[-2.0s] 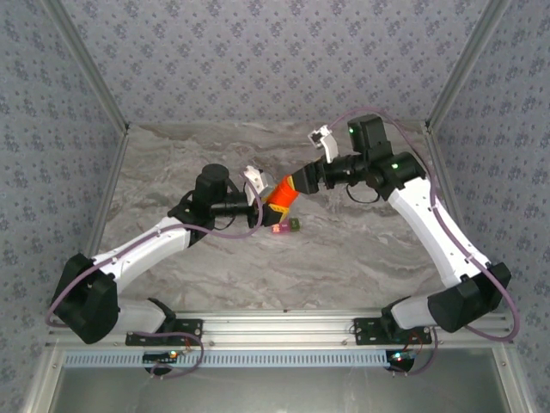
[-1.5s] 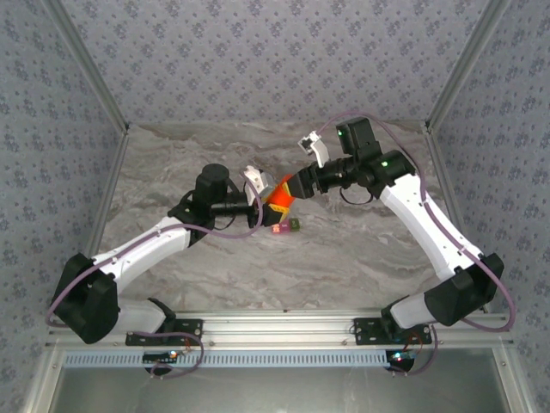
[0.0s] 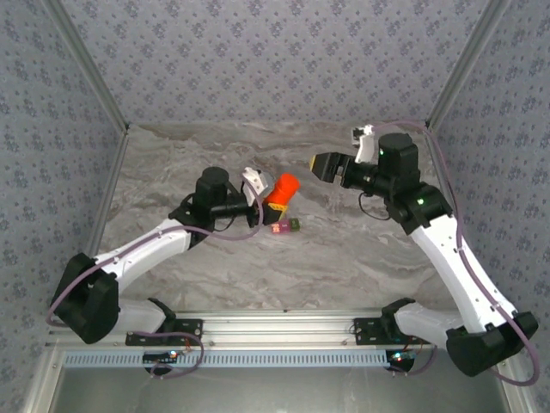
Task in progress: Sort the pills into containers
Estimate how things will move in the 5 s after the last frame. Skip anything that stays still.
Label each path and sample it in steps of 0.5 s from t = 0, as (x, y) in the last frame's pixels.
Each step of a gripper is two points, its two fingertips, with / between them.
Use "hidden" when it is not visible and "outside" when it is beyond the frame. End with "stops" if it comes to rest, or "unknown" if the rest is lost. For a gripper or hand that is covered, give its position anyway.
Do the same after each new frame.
robot's left gripper: (280, 193)/(286, 206) (284, 195)/(288, 209) (285, 197)/(288, 211) (284, 198)/(287, 212) (276, 197)/(283, 209) (281, 184)/(290, 198) (286, 196)/(290, 210) (289, 199)/(292, 213) (289, 199)/(292, 214) (288, 200)/(291, 215) (282, 203)/(287, 216)
robot's right gripper: (311, 162)/(329, 165) (282, 188)/(296, 179) (285, 190)/(296, 183) (286, 190)/(294, 185) (278, 191)/(290, 193) (287, 182)/(308, 188) (293, 173)/(308, 167) (286, 190)/(299, 181) (286, 191)/(299, 183) (287, 192)/(296, 187) (279, 193)/(291, 192)

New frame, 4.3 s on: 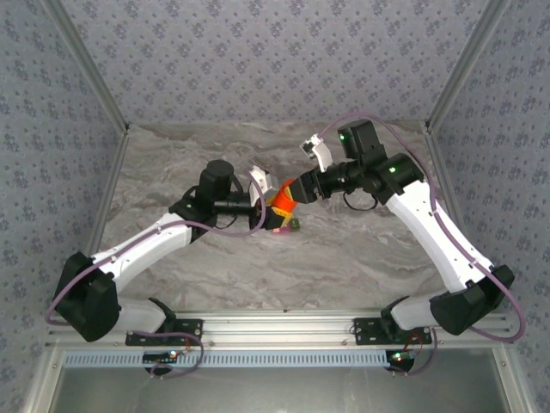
orange pill bottle: (285, 198) (285, 198) (284, 198) (284, 197) (284, 195) (283, 196) (282, 194) (281, 188) stops
robot's left gripper: (289, 200)/(292, 214) (286, 202)/(289, 216) (283, 197)/(288, 210) (287, 198)/(291, 212) (288, 198)/(292, 212) (289, 199)/(292, 213) (284, 199)/(289, 212) (281, 192)/(287, 205) (285, 193)/(291, 206) stops
robot's right gripper: (287, 192)/(297, 186) (279, 193)/(290, 188) (280, 188)/(300, 191) (292, 183)/(309, 176) (283, 192)/(298, 182) (282, 192)/(291, 186) (284, 190)/(293, 189) (291, 189)/(296, 188) (288, 183)/(307, 181) (279, 182)/(295, 179) (282, 194)/(295, 190)

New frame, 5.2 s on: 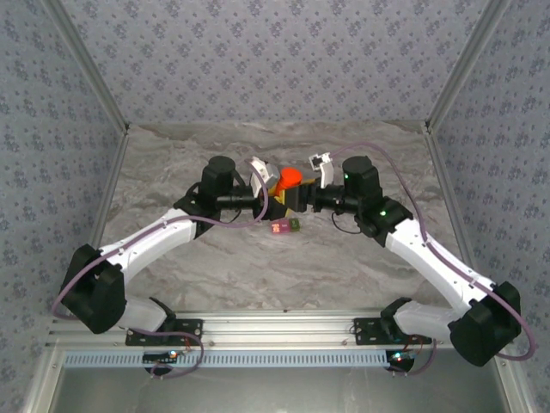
orange pill bottle: (286, 186) (287, 186) (314, 185) (337, 191) (351, 204) (355, 211) stops
robot's left gripper: (290, 191)/(294, 204) (290, 191)/(295, 204) (288, 183)/(297, 206) (257, 171)/(280, 194) (250, 170)/(275, 191) (246, 169)/(272, 189) (228, 165)/(258, 175) (229, 175)/(255, 183) (250, 191)/(250, 191) (261, 198)/(261, 198) (269, 204)/(269, 204)
robot's right gripper: (281, 193)/(294, 188) (278, 187)/(288, 184) (295, 173)/(307, 172) (334, 196)/(349, 198) (345, 201)/(360, 205) (346, 205)/(368, 213) (354, 185)/(379, 194) (300, 204)/(319, 206) (299, 219)/(311, 221) (297, 219)/(306, 221) (294, 222)/(303, 223)

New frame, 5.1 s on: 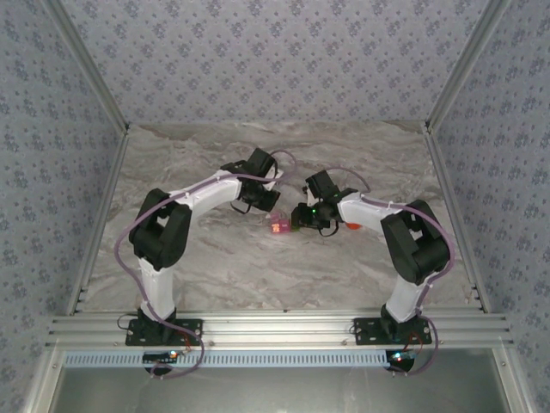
robot's left gripper: (270, 205)/(270, 205) (275, 206)/(275, 206) (276, 212)/(276, 212) (278, 212)/(278, 212) (277, 214)/(277, 214) (278, 219)/(278, 219) (276, 225)/(276, 225) stops

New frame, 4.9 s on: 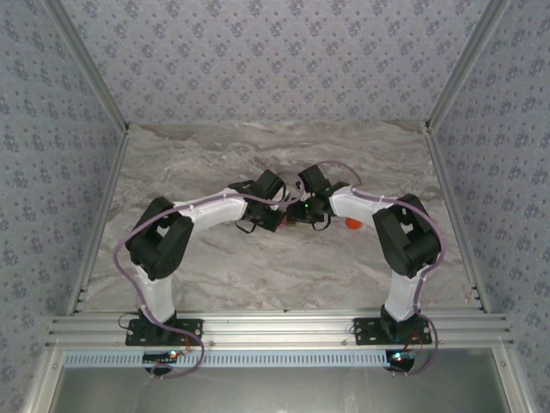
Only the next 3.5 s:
robot's left gripper: (274, 223)/(274, 223) (273, 222)/(273, 222) (270, 217)/(270, 217) (271, 218)/(271, 218) (267, 203)/(274, 206) (216, 150)/(248, 156) (131, 179)/(166, 174) (143, 211)/(174, 206)
robot's right gripper: (290, 217)/(297, 218) (289, 217)/(297, 218) (289, 217)/(297, 217) (289, 216)/(296, 217) (288, 212)/(296, 213) (300, 172)/(327, 177) (390, 165)/(420, 180) (391, 205)/(421, 216)

